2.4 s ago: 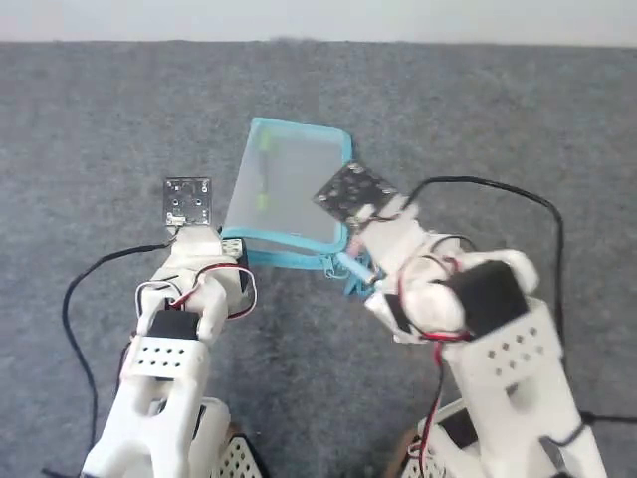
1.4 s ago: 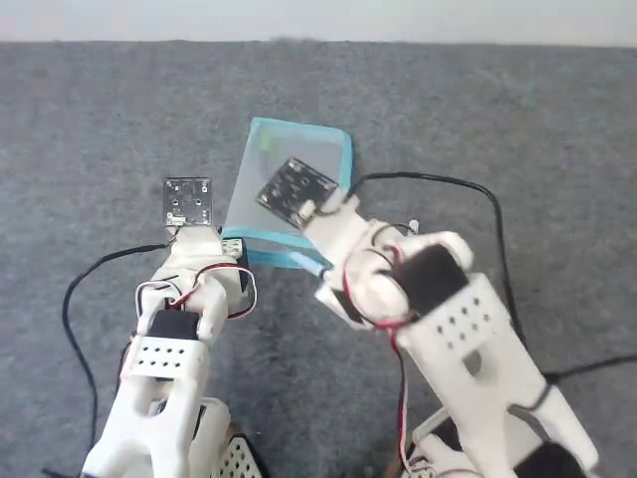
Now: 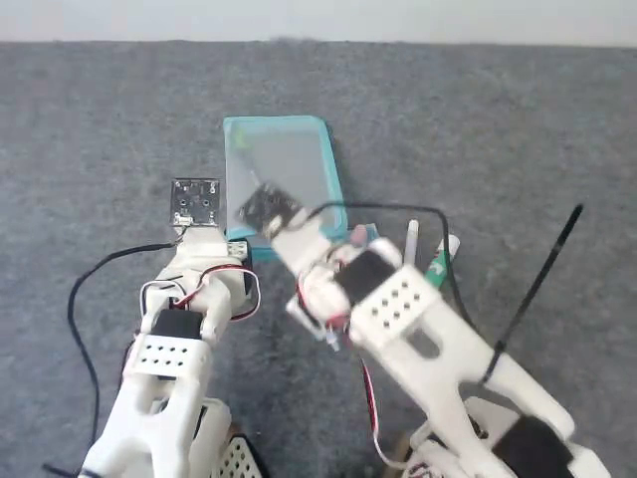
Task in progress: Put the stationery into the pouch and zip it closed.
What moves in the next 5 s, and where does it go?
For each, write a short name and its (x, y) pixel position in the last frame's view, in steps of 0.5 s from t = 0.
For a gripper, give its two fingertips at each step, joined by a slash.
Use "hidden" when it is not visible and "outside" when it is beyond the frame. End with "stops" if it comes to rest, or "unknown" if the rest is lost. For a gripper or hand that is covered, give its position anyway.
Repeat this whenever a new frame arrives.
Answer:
light blue pen: (310, 297) hidden hidden hidden hidden hidden hidden hidden hidden hidden (279, 235)
right gripper: (301, 290)/(310, 284) (295, 293)/(307, 284) (290, 296)/(304, 285) (292, 290)/(309, 276) (293, 284)/(315, 267) (286, 289)/(310, 273) (286, 288)/(307, 274) (286, 285)/(299, 275) (299, 246)/(311, 240) (301, 210)/(315, 203) (300, 176)/(317, 168)

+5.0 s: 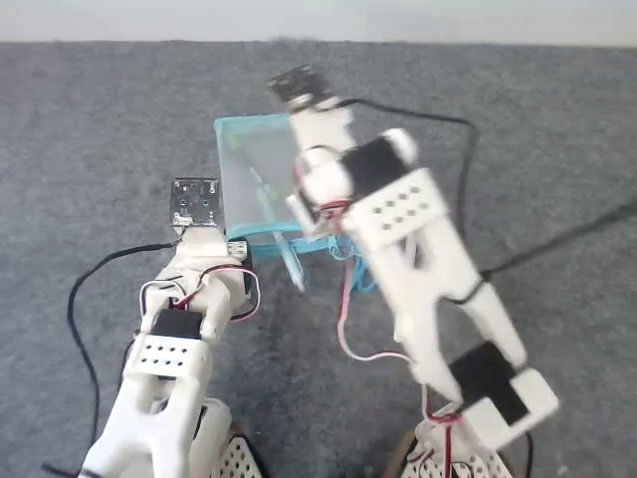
blue-trimmed mesh zipper pouch: (278, 185) (275, 181) (267, 182) (266, 182) (266, 182) (266, 182) (266, 182) (266, 182) (266, 180) (266, 176) (265, 174)
light blue pen: (279, 235) (269, 203) (262, 182) (264, 181) (265, 181) (267, 178) (270, 176) (272, 174) (271, 172) (268, 169) (265, 167)
white marker: (407, 280) (407, 280) (407, 280) (406, 280) (403, 271) (391, 245) (363, 262) (334, 279) (304, 257) (277, 205) (255, 174)
lime green pen: (254, 168) (262, 161) (270, 157) (271, 157) (271, 157) (271, 157) (271, 157) (271, 157) (269, 156) (263, 153) (259, 152)
left gripper: (227, 232)/(235, 233) (218, 223)/(226, 223) (201, 216)/(209, 216) (199, 216)/(207, 216) (199, 216)/(207, 216) (199, 216)/(207, 216) (199, 217)/(207, 217) (199, 217)/(207, 217) (205, 218)/(213, 218) (218, 219)/(226, 220) (223, 220)/(231, 221)
right gripper: (300, 176)/(317, 168) (359, 216)/(384, 207) (388, 244)/(420, 234) (382, 254)/(408, 246) (395, 254)/(408, 250) (384, 240)/(395, 236) (346, 251)/(357, 245) (308, 262)/(318, 253) (280, 242)/(290, 233) (266, 203)/(276, 195) (283, 183)/(303, 174)

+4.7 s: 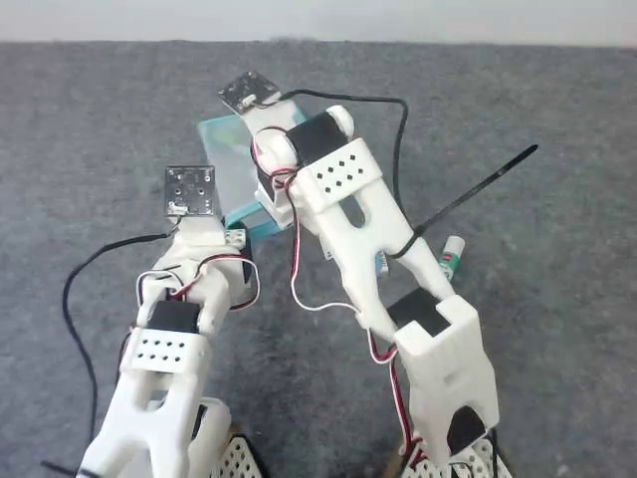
blue-trimmed mesh zipper pouch: (266, 174) (269, 176) (273, 177) (273, 177) (273, 177) (273, 177) (273, 177) (263, 176) (253, 173) (263, 171) (283, 181)
light blue pen: (267, 168) (269, 167) (274, 167) (274, 167) (274, 167) (274, 167) (274, 167) (261, 164) (249, 160) (259, 160) (284, 169)
white marker: (266, 184) (254, 172) (253, 171) (253, 171) (253, 171) (253, 171) (253, 171) (243, 170) (235, 168) (245, 168) (268, 174)
green and white glue stick: (444, 271) (444, 271) (444, 271) (445, 271) (436, 255) (386, 231) hidden hidden hidden hidden (282, 199)
lime green pen: (261, 151) (263, 152) (267, 152) (267, 152) (267, 152) (267, 152) (267, 152) (252, 151) (237, 150) (248, 150) (275, 154)
left gripper: (224, 220)/(232, 221) (222, 221)/(230, 222) (221, 222)/(229, 223) (221, 222)/(229, 223) (221, 222)/(229, 223) (221, 223)/(229, 224) (222, 225)/(230, 226) (227, 226)/(235, 227) (236, 227)/(244, 229) (253, 230)/(261, 233) (242, 231)/(250, 233)
right gripper: (261, 188)/(271, 180) (335, 179)/(358, 170) (412, 219)/(442, 215) (434, 253)/(460, 251) (428, 246)/(447, 243) (377, 232)/(394, 224) (290, 245)/(305, 234) (271, 219)/(286, 208) (269, 190)/(284, 179) (284, 174)/(304, 164) (312, 161)/(337, 151)

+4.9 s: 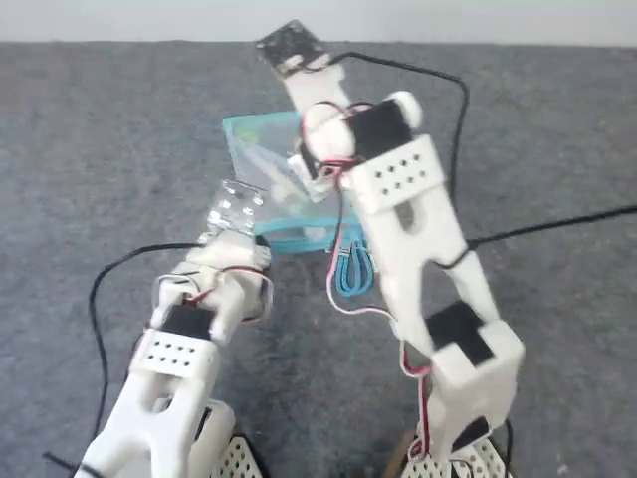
blue-trimmed mesh zipper pouch: (291, 181) (254, 178) (240, 175) (238, 174) (239, 175) (250, 177) (272, 179) (271, 178) (269, 177) (265, 176) (262, 180)
light blue pen: (290, 169) (262, 167) (246, 164) (244, 163) (245, 164) (255, 166) (278, 167) hidden hidden hidden (265, 168)
white marker: (274, 175) (243, 169) (227, 168) (224, 167) (226, 168) (238, 171) (263, 173) hidden hidden hidden (250, 173)
green and white glue stick: (293, 203) (240, 182) (211, 168) (207, 166) (208, 167) (220, 171) (245, 172) (243, 173) (241, 173) (236, 173) (232, 172)
eraser with barcode sleeve: hidden (375, 248) (375, 248) hidden hidden hidden (335, 257) hidden hidden hidden (259, 198)
lime green pen: (280, 154) (257, 150) (240, 149) (237, 148) (238, 149) (247, 150) (269, 151) (267, 151) (265, 151) (258, 150) (256, 152)
left gripper: (254, 232)/(262, 235) (195, 225)/(203, 224) (184, 222)/(192, 221) (184, 222)/(192, 221) (188, 224)/(196, 223) (211, 231)/(219, 231) (240, 234)/(248, 236) (240, 234)/(248, 236) (241, 233)/(249, 235) (242, 231)/(250, 233) (224, 230)/(232, 231)
right gripper: (301, 148)/(325, 137) (356, 214)/(384, 204) (361, 233)/(389, 222) (351, 246)/(378, 233) (361, 244)/(378, 236) (366, 244)/(380, 236) (326, 261)/(339, 251) (297, 236)/(310, 227) (268, 212)/(281, 202) (258, 188)/(279, 175) (301, 192)/(324, 182)

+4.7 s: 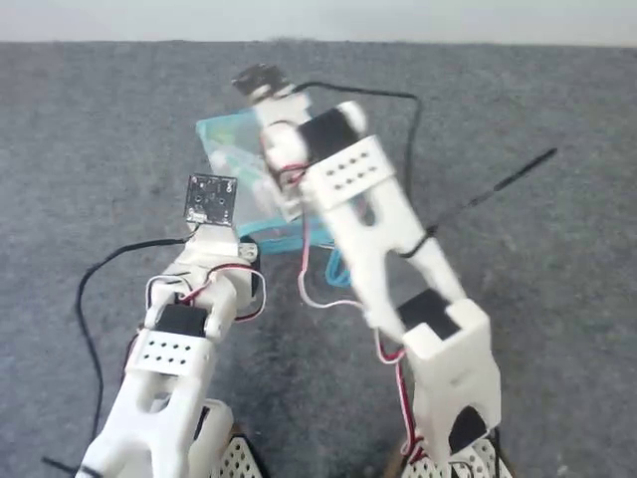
blue-trimmed mesh zipper pouch: (269, 179) (258, 181) (249, 186) (243, 187) (248, 191) (260, 198) (290, 203) (318, 211) (322, 219) (299, 211) (280, 204)
light blue pen: (268, 165) (263, 170) (256, 178) (248, 179) (254, 182) (269, 189) (308, 191) (336, 199) (341, 210) (313, 201) (291, 193)
white marker: (255, 172) (246, 174) (239, 181) (234, 183) (239, 185) (251, 191) (291, 193) (321, 200) (328, 210) (299, 202) (276, 195)
green and white glue stick: (240, 173) (227, 171) (221, 177) (217, 179) (223, 179) (235, 183) (277, 185) (308, 191) (317, 199) (285, 191) (260, 184)
eraser with barcode sleeve: (267, 197) (254, 198) (250, 199) (248, 196) (249, 197) (256, 203) (287, 210) (316, 218) (321, 235) (301, 228) (285, 222)
lime green pen: (260, 151) (254, 153) (246, 162) (238, 165) (247, 166) (267, 171) (311, 176) (345, 186) (353, 202) (319, 187) (292, 175)
left gripper: (240, 234)/(248, 236) (214, 227)/(222, 227) (193, 219)/(201, 219) (186, 218)/(195, 219) (187, 221)/(196, 222) (188, 223)/(197, 225) (203, 229)/(213, 230) (223, 229)/(234, 231) (233, 237)/(243, 240) (215, 235)/(224, 238) (200, 233)/(209, 237)
right gripper: (276, 176)/(298, 165) (318, 203)/(342, 192) (323, 228)/(348, 216) (315, 229)/(333, 218) (311, 241)/(323, 232) (305, 270)/(313, 263) (309, 293)/(316, 285) (318, 312)/(325, 304) (324, 329)/(331, 321) (317, 330)/(324, 322) (309, 325)/(317, 317)

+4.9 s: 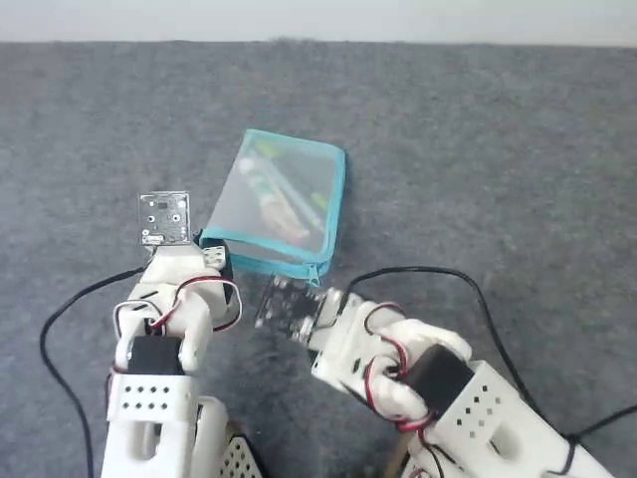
blue-trimmed mesh zipper pouch: (280, 204) (280, 204) (279, 203) (296, 208) (300, 209) (290, 206) (289, 206) (284, 200) (274, 186) (279, 167) (276, 181)
light blue pen: (291, 193) (291, 193) (290, 193) (311, 198) (316, 199) (303, 196) (302, 196) (302, 196) hidden hidden hidden
white marker: (276, 195) (276, 195) (275, 195) (296, 199) (300, 200) (286, 197) (285, 197) (280, 191) (269, 177) hidden hidden
green and white glue stick: (260, 184) (260, 184) (259, 184) (281, 192) (286, 192) (273, 187) (271, 187) (267, 183) (257, 171) (262, 143) hidden
eraser with barcode sleeve: (285, 222) (285, 222) (285, 222) hidden (297, 228) (294, 225) (293, 225) (289, 217) (281, 197) (286, 183) (286, 192)
lime green pen: (292, 175) (292, 175) (291, 175) (318, 185) (323, 187) (306, 179) (305, 179) (305, 179) hidden hidden hidden
left gripper: (200, 233)/(209, 237) (200, 233)/(209, 237) (200, 233)/(209, 237) (204, 234)/(213, 237) (208, 234)/(217, 237) (210, 234)/(219, 239) (210, 235)/(219, 240) (208, 231)/(220, 234) (203, 221)/(221, 220) (209, 237)/(242, 242) (257, 248)/(301, 264)
right gripper: (311, 331)/(317, 323) (302, 304)/(314, 292) (296, 280)/(308, 268) (280, 286)/(288, 277) (280, 296)/(291, 268) (303, 292)/(327, 245) (314, 276)/(346, 234) (308, 254)/(332, 221) (311, 213)/(320, 204) (314, 203)/(322, 195) (310, 218)/(318, 211)

